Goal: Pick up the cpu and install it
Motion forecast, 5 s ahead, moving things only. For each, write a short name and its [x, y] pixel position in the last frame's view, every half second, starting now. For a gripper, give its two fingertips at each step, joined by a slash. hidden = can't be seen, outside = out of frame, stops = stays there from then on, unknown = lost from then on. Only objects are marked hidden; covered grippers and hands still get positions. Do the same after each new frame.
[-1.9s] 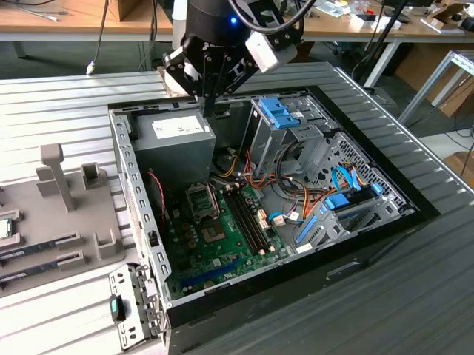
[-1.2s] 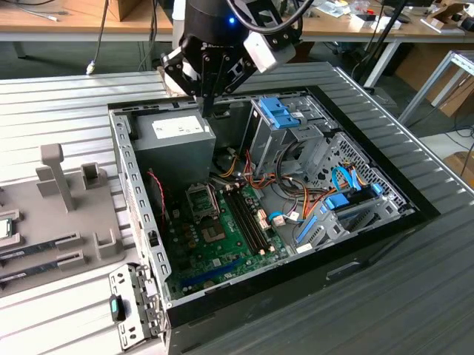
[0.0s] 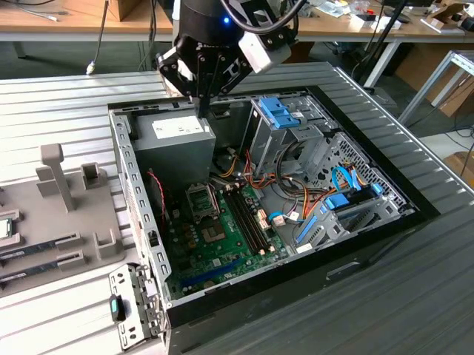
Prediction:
gripper: [201, 113]/[201, 113] [200, 113]/[200, 113] [199, 113]/[199, 113] [198, 113]/[197, 113] [196, 113]/[196, 114] [194, 114]/[194, 114] [192, 114]/[192, 114] [190, 114]/[190, 114] [189, 114]/[189, 114] stops

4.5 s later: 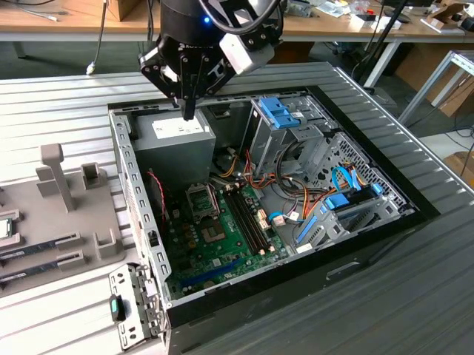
gripper: [188, 114]/[187, 114] [186, 115]/[186, 115] [185, 115]/[185, 115] [184, 115]/[184, 115] [183, 115]/[182, 115] [181, 115]/[181, 115] [180, 115]/[180, 115] [179, 116]/[178, 116] [177, 116]/[177, 116] stops

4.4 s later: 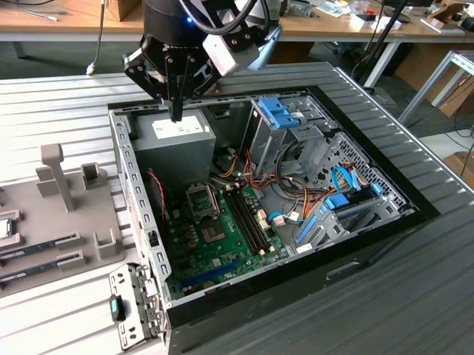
gripper: [176, 116]/[175, 116] [174, 116]/[173, 116] [172, 116]/[171, 116] [170, 117]/[169, 117] [168, 117]/[168, 117] [166, 117]/[165, 117] [164, 117]/[164, 117] [162, 118]/[162, 118] [161, 118]/[160, 118] stops

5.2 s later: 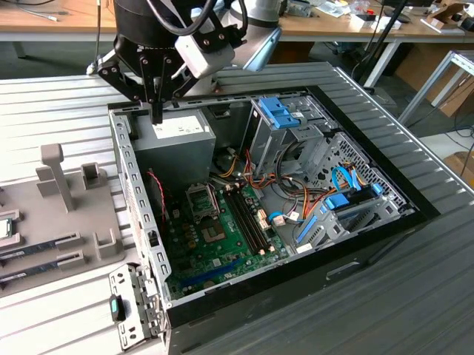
gripper: [157, 118]/[156, 118] [155, 119]/[154, 119] [153, 119]/[152, 119] [150, 119]/[150, 119] [148, 119]/[148, 119] [147, 120]/[146, 120] [145, 120]/[145, 120] [143, 120]/[143, 120] [143, 120]/[142, 120] stops

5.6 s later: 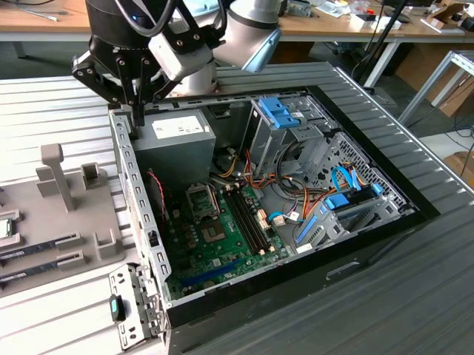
gripper: [139, 121]/[138, 121] [138, 121]/[137, 121] [137, 121]/[137, 121] [136, 121]/[135, 121] [135, 121]/[134, 121] [133, 121]/[133, 121] [131, 121]/[131, 122] [129, 122]/[129, 122] [128, 122]/[127, 122] stops

